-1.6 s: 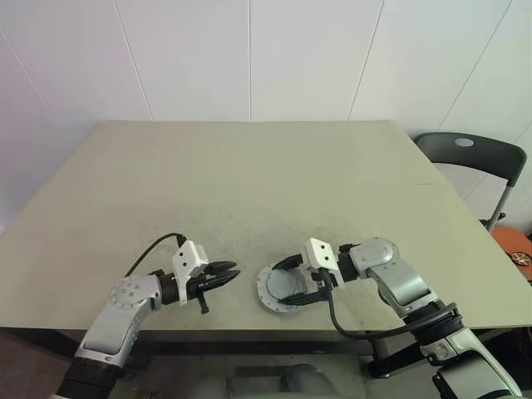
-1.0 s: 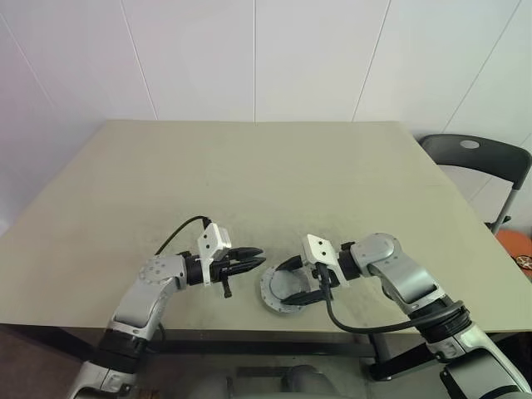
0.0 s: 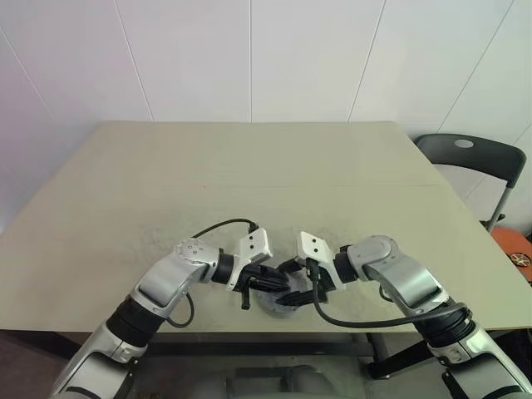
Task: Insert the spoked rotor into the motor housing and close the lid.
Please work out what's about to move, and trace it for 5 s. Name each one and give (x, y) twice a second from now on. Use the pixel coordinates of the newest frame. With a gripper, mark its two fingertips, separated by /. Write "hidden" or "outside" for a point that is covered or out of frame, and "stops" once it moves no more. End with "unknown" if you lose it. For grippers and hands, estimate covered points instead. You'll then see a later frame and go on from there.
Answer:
round gray motor lid: (280, 289) (284, 291) (288, 293) (290, 291) (291, 290) (292, 291) (293, 293) (293, 296) (293, 295) (279, 293) (272, 298)
gray cylindrical motor housing: (280, 293) (284, 295) (288, 296) (290, 296) (291, 296) (292, 296) (293, 297) (293, 298) (293, 298) (279, 295) (272, 299)
left gripper: (288, 279)/(290, 288) (290, 275)/(291, 283) (291, 270)/(292, 279) (286, 266)/(287, 275) (280, 265)/(281, 274) (283, 267)/(284, 274) (292, 272)/(293, 280) (302, 277)/(302, 285) (299, 286)/(298, 294) (289, 283)/(287, 291) (278, 265)/(277, 274)
right gripper: (275, 269)/(275, 302) (285, 264)/(283, 295) (294, 259)/(291, 287) (296, 254)/(292, 277) (297, 247)/(291, 267) (302, 249)/(297, 267) (313, 255)/(308, 271) (323, 261)/(318, 275) (318, 286)/(313, 292) (285, 280)/(282, 284) (281, 273)/(278, 275)

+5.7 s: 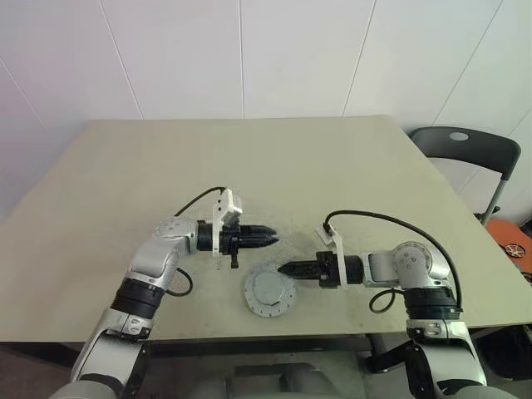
round gray motor lid: (269, 293) (269, 256) (282, 209) (284, 180) (277, 180) (264, 184) (254, 194) (254, 187) (188, 194) (157, 206) (152, 210)
gray cylindrical motor housing: (269, 294) (269, 259) (282, 214) (284, 185) (277, 184) (264, 188) (254, 197) (254, 190) (188, 198) (157, 209) (152, 214)
left gripper: (277, 232)/(279, 239) (260, 217)/(264, 222) (240, 195)/(242, 197) (235, 190)/(236, 194) (254, 179)/(253, 186) (257, 179)/(256, 188) (256, 180)/(254, 190) (250, 171)/(249, 179) (182, 182)/(182, 189) (147, 195)/(150, 202) (135, 201)/(143, 209)
right gripper: (279, 268)/(278, 270) (279, 236)/(281, 240) (298, 200)/(299, 207) (304, 174)/(302, 183) (297, 173)/(296, 181) (285, 174)/(283, 183) (274, 182)/(273, 190) (273, 171)/(273, 182) (268, 171)/(268, 184) (266, 174)/(267, 187) (264, 178)/(266, 191)

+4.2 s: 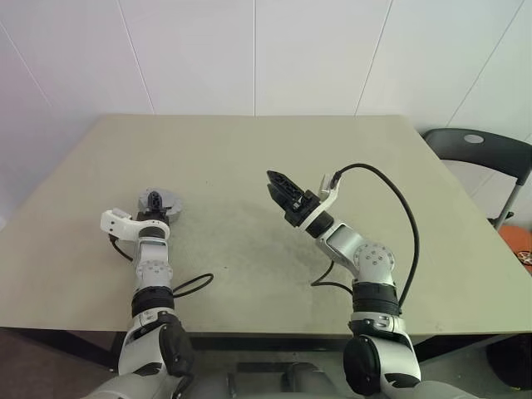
round gray motor lid: (160, 203) (155, 208) (150, 212) (150, 213) (153, 211) stops
gray cylindrical motor housing: (160, 207) (155, 211) (150, 215) (151, 216) (154, 214) stops
left gripper: (154, 191)/(155, 198) (142, 198)/(148, 205) (130, 204)/(141, 212) (130, 206)/(146, 213) (165, 196)/(192, 199) (195, 193)/(224, 205) (212, 198)/(239, 217) (218, 200)/(244, 222) stops
right gripper: (267, 171)/(268, 185) (265, 175)/(267, 188) (264, 180)/(266, 192) (265, 184)/(265, 195) (274, 189)/(265, 197) (299, 198)/(282, 209) (314, 205)/(294, 219) stops

